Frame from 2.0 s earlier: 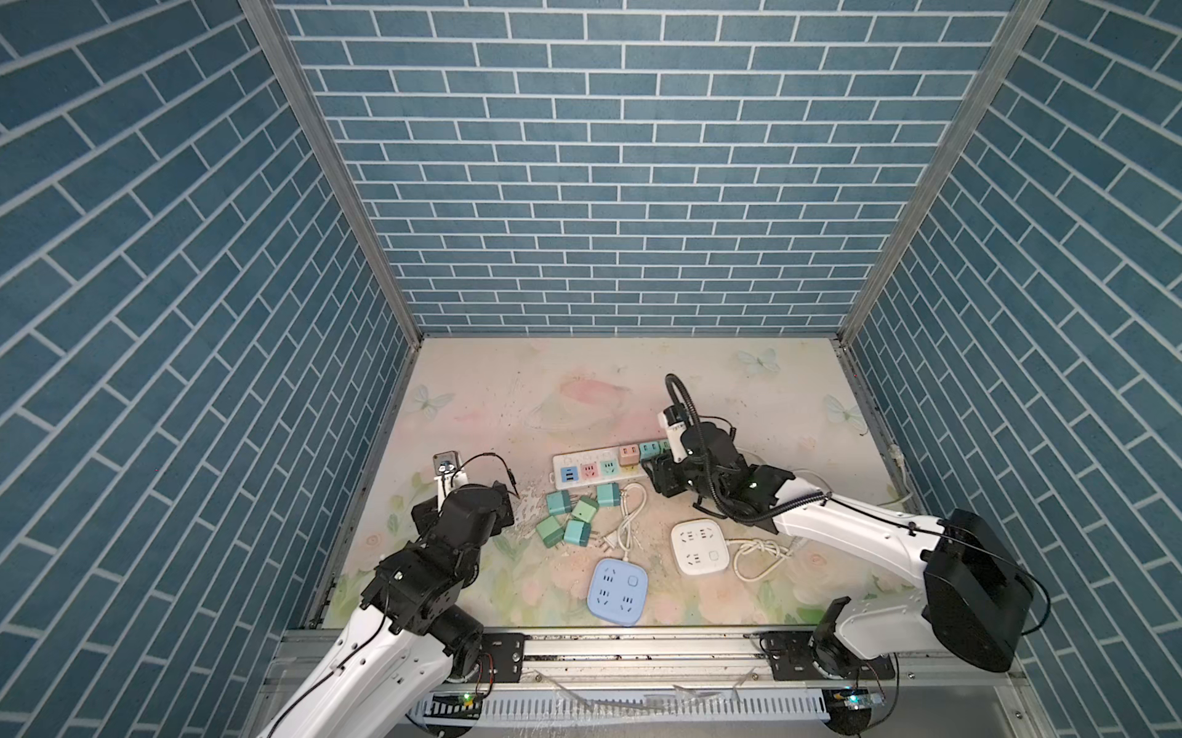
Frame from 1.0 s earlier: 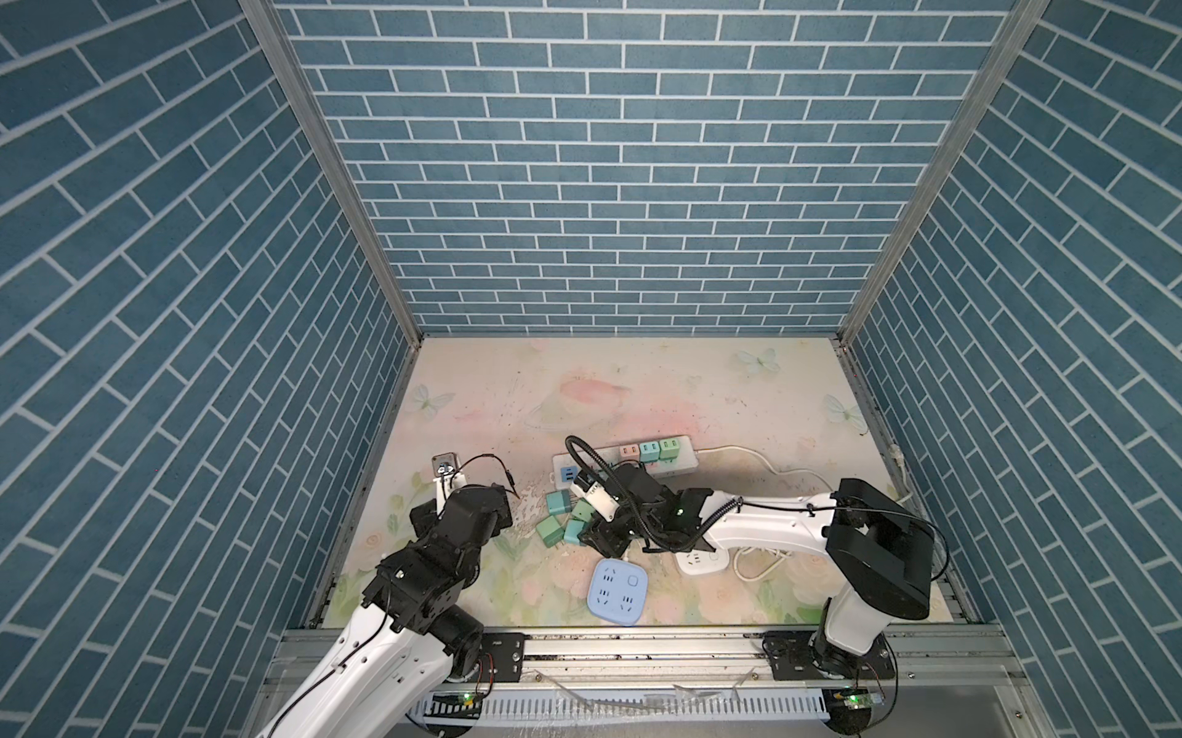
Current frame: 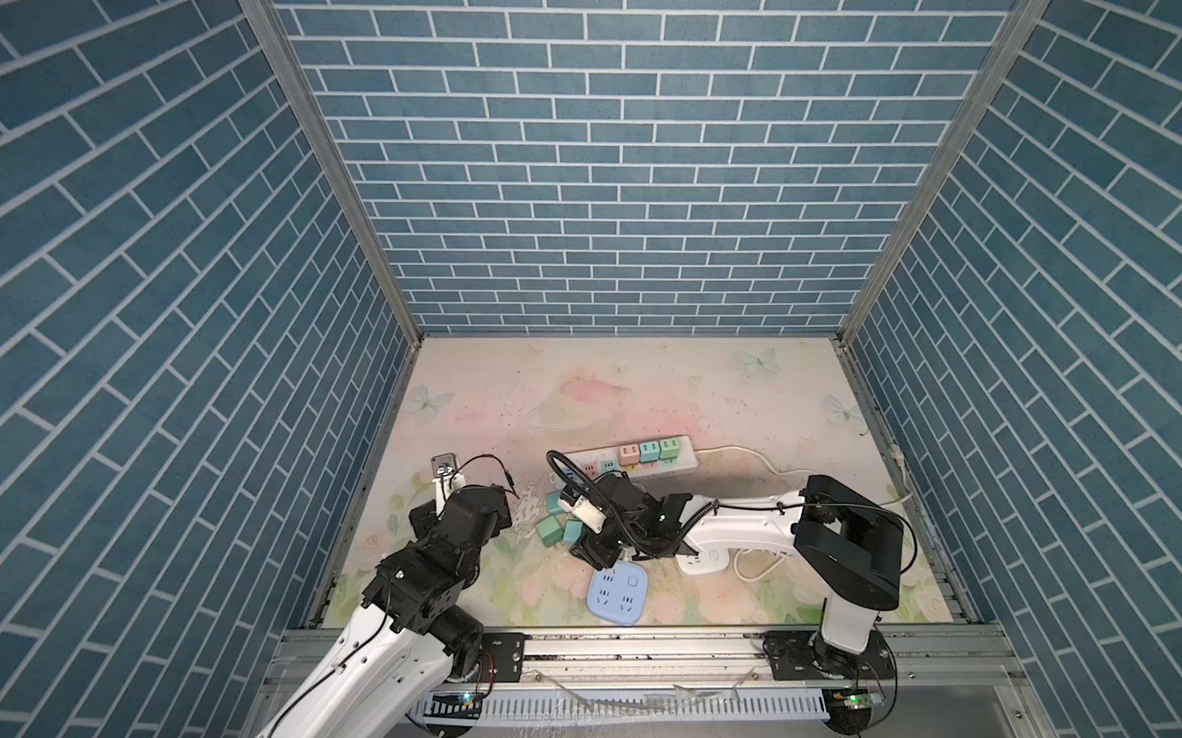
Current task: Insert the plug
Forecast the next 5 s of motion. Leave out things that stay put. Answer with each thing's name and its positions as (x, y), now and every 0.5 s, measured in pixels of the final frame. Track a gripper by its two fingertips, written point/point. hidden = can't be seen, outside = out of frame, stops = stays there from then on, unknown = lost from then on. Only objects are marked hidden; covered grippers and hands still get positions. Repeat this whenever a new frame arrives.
teal plug cube: (574, 533) (567, 541) (561, 548) (561, 548) (560, 548) (560, 548) (560, 548) (580, 545) (625, 512) (661, 487) (668, 491)
robot's left gripper: (437, 502)/(493, 488) (437, 503)/(493, 489) (436, 503)/(492, 489) (436, 503)/(491, 488) (434, 503)/(490, 488) (434, 504)/(490, 488) (434, 504)/(490, 488) (433, 504)/(489, 488) (481, 488)/(528, 486) (527, 486)/(560, 491) (575, 495)/(599, 506)
robot's right gripper: (571, 554)/(587, 529) (565, 557)/(581, 532) (560, 574)/(575, 545) (552, 566)/(571, 530) (557, 573)/(573, 541) (554, 570)/(568, 542) (553, 563)/(563, 543) (569, 559)/(578, 538) (622, 518)/(635, 498) (649, 492)/(666, 476) (660, 496)/(675, 478)

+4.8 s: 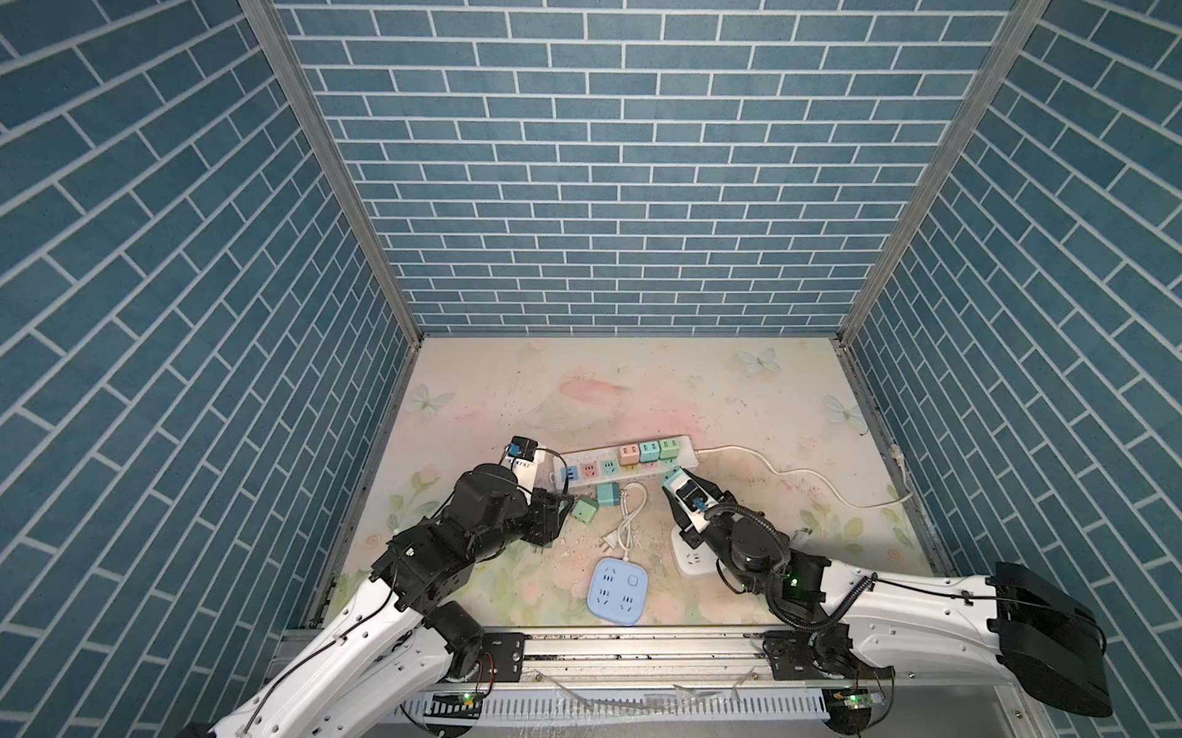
teal plug cube: (674, 480) (659, 507) (658, 517) (649, 510) (632, 498) (612, 481) hidden hidden hidden hidden hidden
robot's left gripper: (548, 493)/(573, 500) (607, 490)/(631, 504) (630, 497)/(652, 511) (635, 502)/(656, 515) (645, 500)/(656, 507) (618, 483)/(630, 492) (588, 468)/(600, 480) (606, 458)/(614, 473) (598, 419)/(606, 434) (599, 420)/(602, 435) (607, 438)/(609, 452)
robot's right gripper: (665, 487)/(683, 472) (651, 518)/(663, 496) (645, 527)/(655, 504) (636, 521)/(646, 497) (634, 515)/(645, 492) (653, 516)/(687, 470) (711, 457)/(759, 441) (739, 450)/(789, 444) stops

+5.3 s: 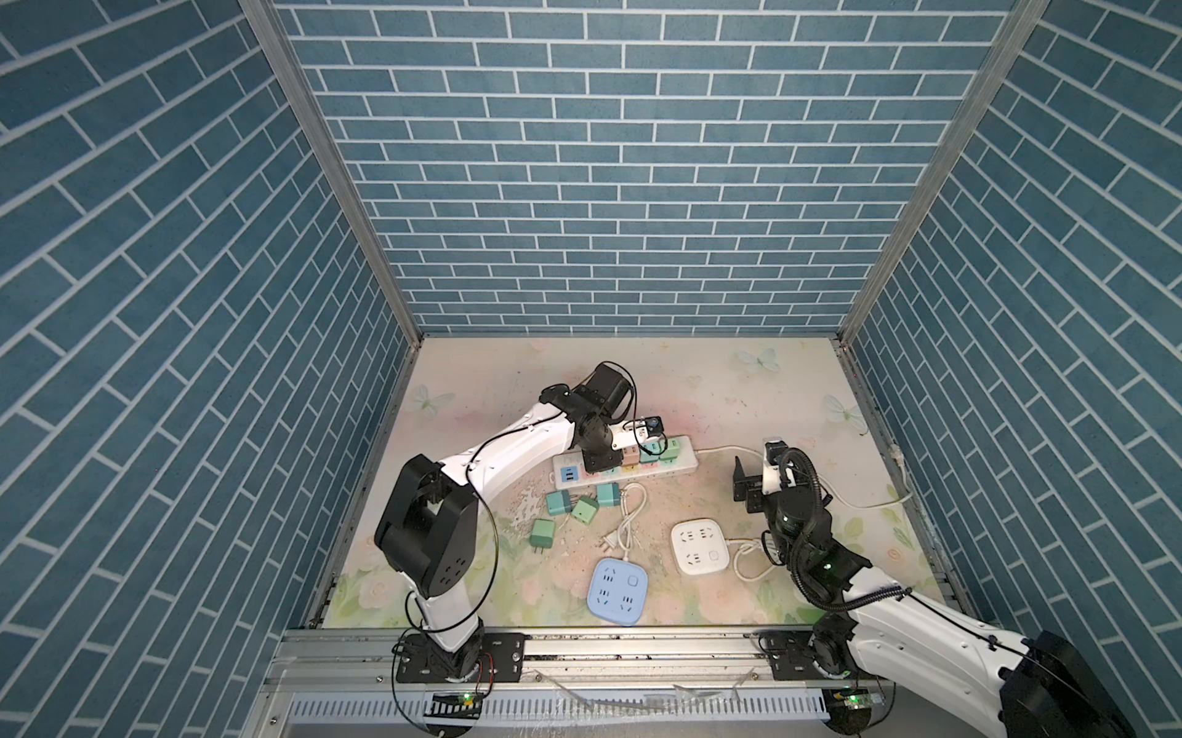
robot's left gripper: (611, 447)/(614, 460) (611, 449)/(614, 462) (611, 451)/(614, 463) (611, 451)/(614, 463) (611, 453)/(613, 465) (611, 454)/(613, 465) (605, 437)/(616, 477) (586, 379)/(615, 423) (569, 420)/(609, 449) (526, 473)/(571, 490) (516, 476)/(562, 492)
robot's right gripper: (738, 459)/(785, 453) (735, 460)/(782, 453) (734, 460)/(781, 453) (733, 460)/(780, 453) (733, 460)/(780, 452) (733, 460)/(779, 452) (732, 460)/(778, 452) (731, 461)/(777, 453) (728, 461)/(772, 452) (723, 461)/(765, 451) (679, 464)/(711, 445)

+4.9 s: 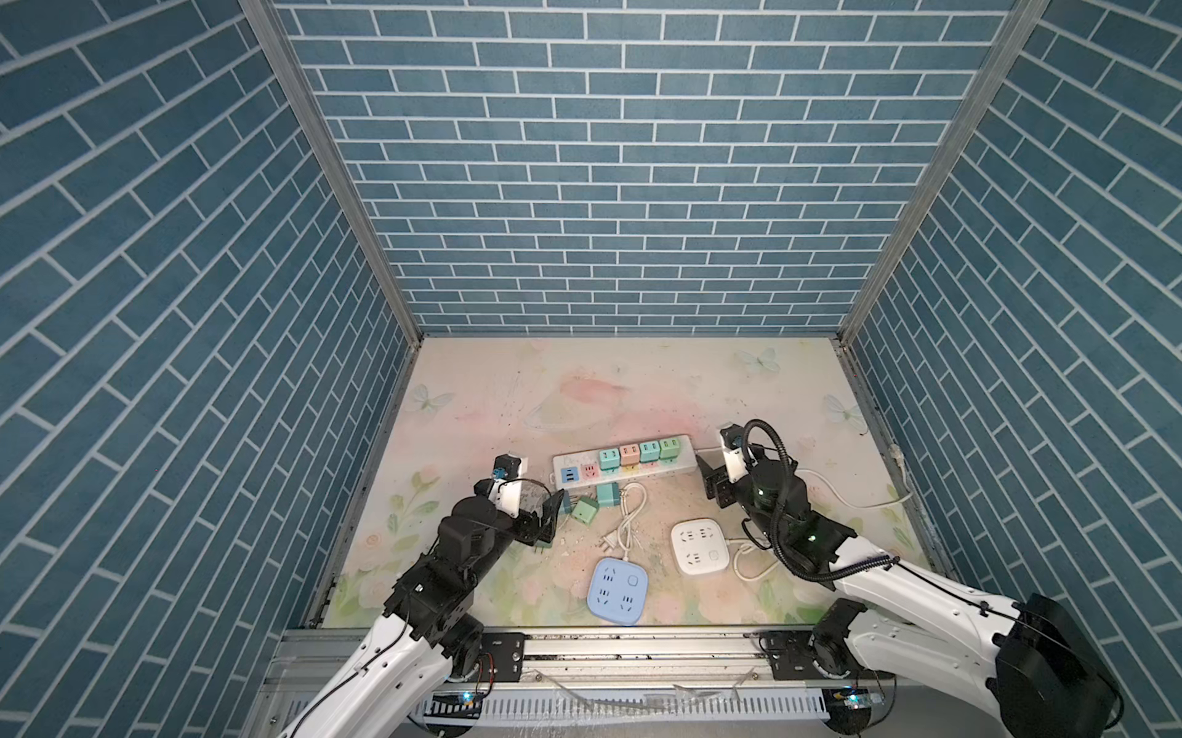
teal plug cube: (608, 494) (608, 494) (608, 494) (608, 494) (603, 499) (592, 509) (588, 511) (587, 511) (587, 511) (584, 507) (607, 494)
robot's right gripper: (697, 458)/(731, 443) (633, 494)/(657, 470) (613, 500)/(634, 476) (604, 504)/(624, 482) (600, 513)/(618, 492) (588, 534)/(604, 514) (592, 521)/(611, 500) (582, 526)/(600, 501) (583, 526)/(598, 506) (583, 523)/(594, 507) (598, 508)/(610, 491)

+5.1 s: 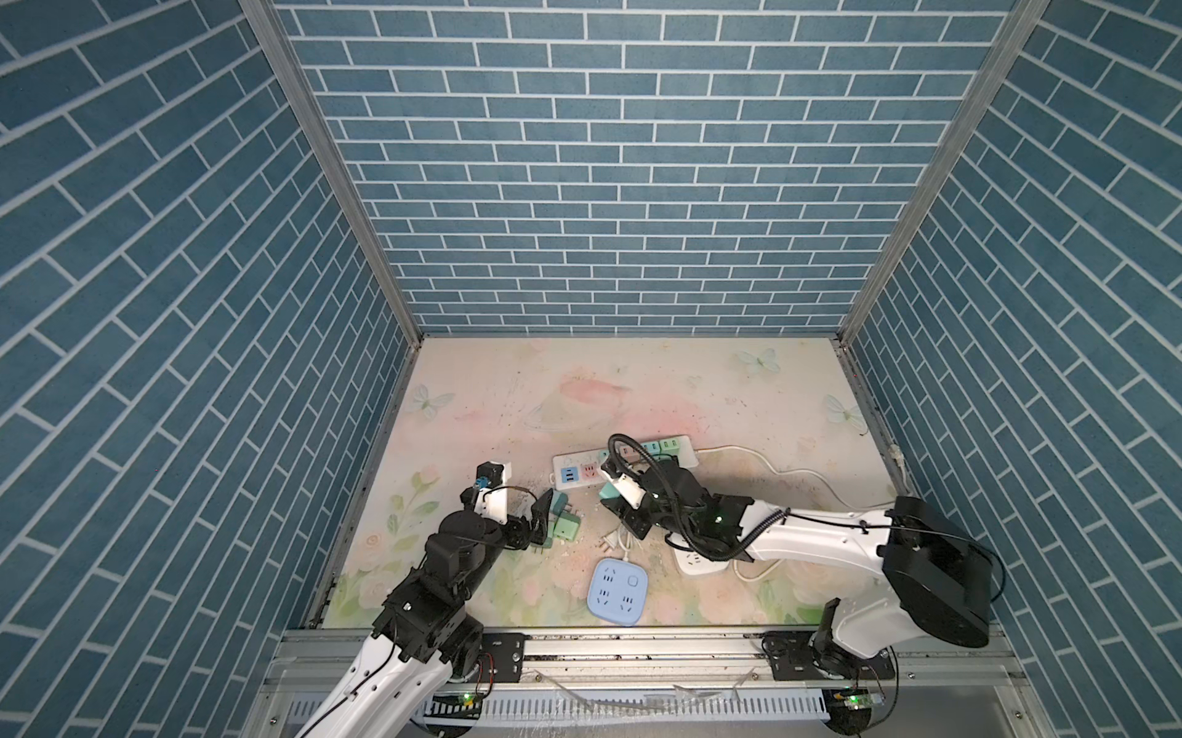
robot's left gripper: (503, 479)/(551, 491) (521, 478)/(563, 494) (551, 482)/(579, 500) (565, 489)/(588, 505) (576, 489)/(597, 505) (597, 499)/(612, 513) (603, 497)/(613, 505) (574, 460)/(586, 470) (575, 450)/(585, 462) (580, 456)/(588, 470) (582, 461)/(589, 474)
robot's right gripper: (603, 502)/(615, 484) (622, 490)/(634, 470) (622, 487)/(632, 466) (612, 493)/(619, 470) (597, 513)/(602, 489) (590, 524)/(594, 499) (591, 516)/(597, 493) (634, 474)/(678, 436) (684, 462)/(725, 442) (683, 464)/(723, 447) (695, 464)/(739, 451)

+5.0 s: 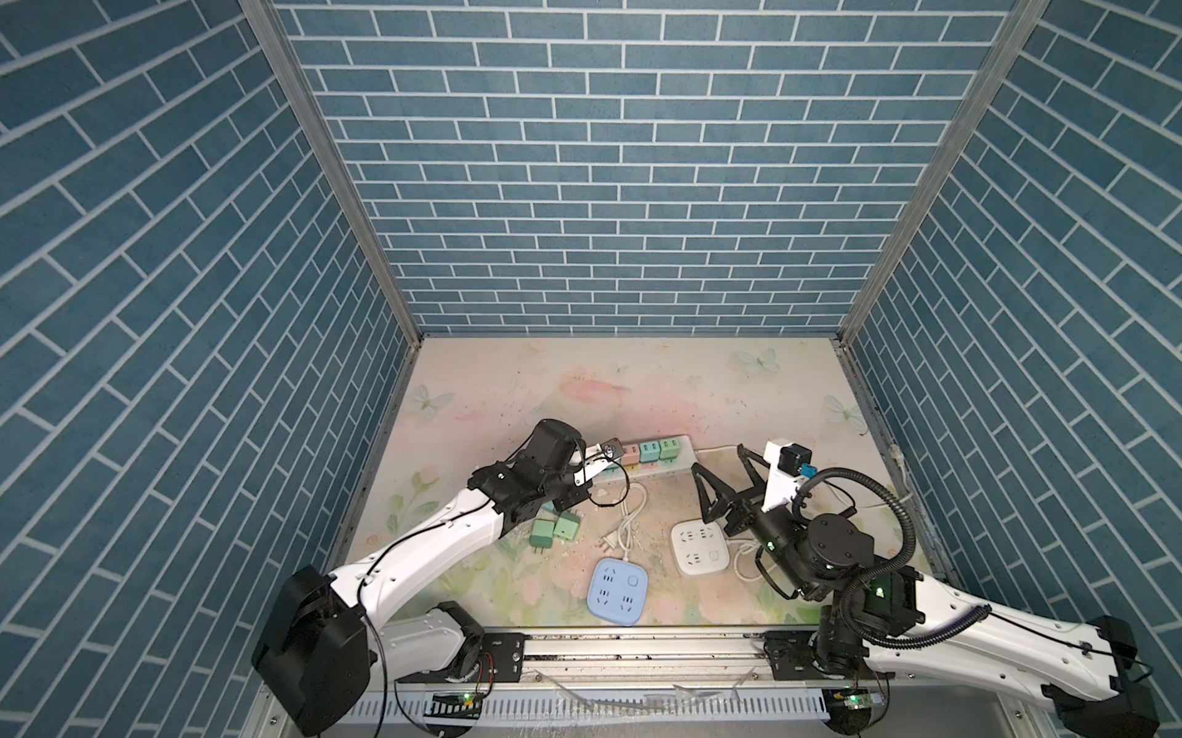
robot's left gripper: (582, 461)/(589, 474) (590, 460)/(594, 474) (586, 454)/(589, 468) (592, 458)/(594, 471) (589, 454)/(592, 467) (590, 453)/(592, 466) (590, 454)/(592, 467) (591, 458)/(593, 471) (590, 459)/(592, 471) (582, 443)/(591, 483) (562, 410)/(590, 453)
robot's right gripper: (695, 464)/(739, 451) (741, 454)/(794, 452) (747, 457)/(796, 460) (762, 452)/(812, 459) (754, 453)/(803, 458) (754, 453)/(802, 458) (754, 454)/(801, 458) (753, 454)/(800, 458) (753, 457)/(799, 460) (754, 453)/(800, 457) (750, 442)/(783, 445)

